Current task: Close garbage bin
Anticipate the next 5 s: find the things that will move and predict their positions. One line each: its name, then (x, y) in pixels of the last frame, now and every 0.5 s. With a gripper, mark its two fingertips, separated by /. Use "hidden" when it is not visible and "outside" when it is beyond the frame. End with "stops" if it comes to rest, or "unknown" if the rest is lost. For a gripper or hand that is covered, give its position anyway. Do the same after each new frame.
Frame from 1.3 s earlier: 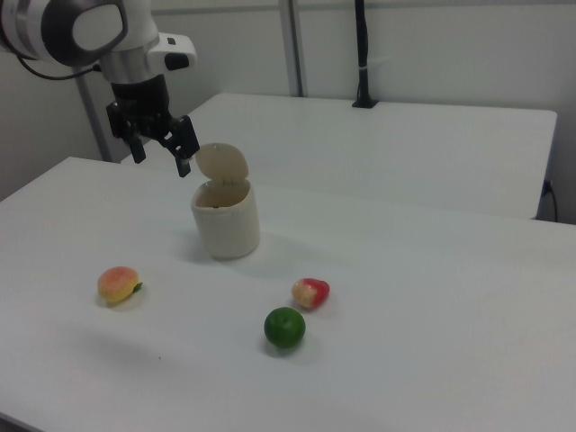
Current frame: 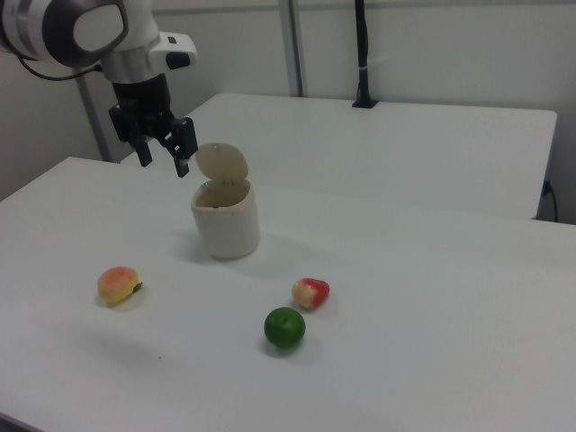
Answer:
cream garbage bin lid: (222, 163) (222, 163) (222, 163) (222, 163) (222, 163) (222, 163) (222, 163) (222, 163) (222, 165) (221, 171) (220, 176)
gripper: (185, 174)/(151, 164) (171, 173)/(168, 173) (173, 171)/(173, 171) (189, 159)/(189, 159) (212, 141)/(212, 141) (222, 127)/(221, 127) (221, 122)/(221, 122) (220, 132)/(219, 132) (221, 138)/(220, 138) (218, 154)/(218, 154) (217, 170)/(217, 170)

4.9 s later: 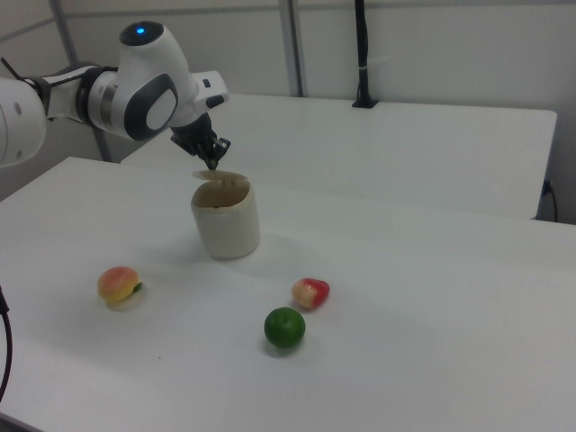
cream garbage bin lid: (220, 175) (220, 181) (221, 187) (222, 193) stops
gripper: (216, 167)/(216, 166) (219, 185)/(219, 185) (219, 197)/(219, 197) (220, 205)/(220, 204) (220, 205)/(220, 205) (220, 204)/(220, 204) (217, 184)/(215, 184) (197, 171)/(172, 165) (166, 163)/(124, 152) (159, 167)/(117, 156) (168, 168)/(127, 158)

